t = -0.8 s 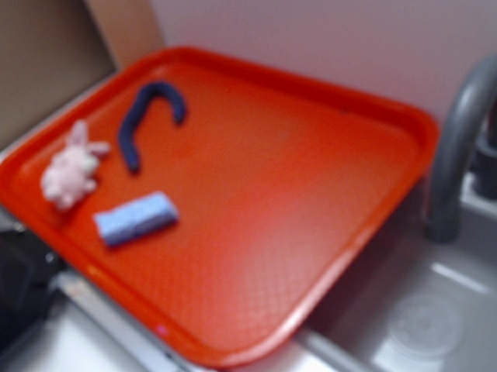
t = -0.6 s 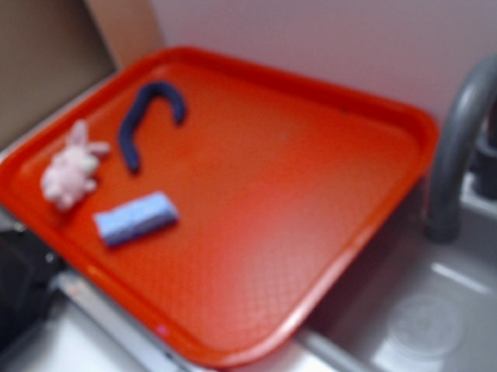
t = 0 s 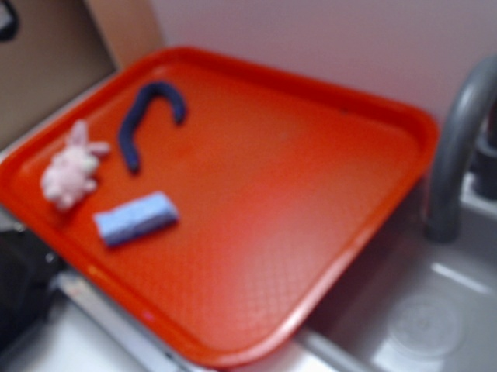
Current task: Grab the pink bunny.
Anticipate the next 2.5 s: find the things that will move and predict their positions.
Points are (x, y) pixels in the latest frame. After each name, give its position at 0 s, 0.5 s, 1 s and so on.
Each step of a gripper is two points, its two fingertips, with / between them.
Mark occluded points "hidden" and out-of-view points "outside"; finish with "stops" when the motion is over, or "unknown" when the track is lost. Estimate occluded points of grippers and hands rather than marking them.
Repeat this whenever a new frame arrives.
pink plush bunny: (72, 169) (72, 169) (71, 168) (76, 164) (91, 154) (64, 135)
black robot gripper: outside outside outside (116, 195)/(41, 177) (124, 188)/(71, 172) (92, 172)/(40, 152)

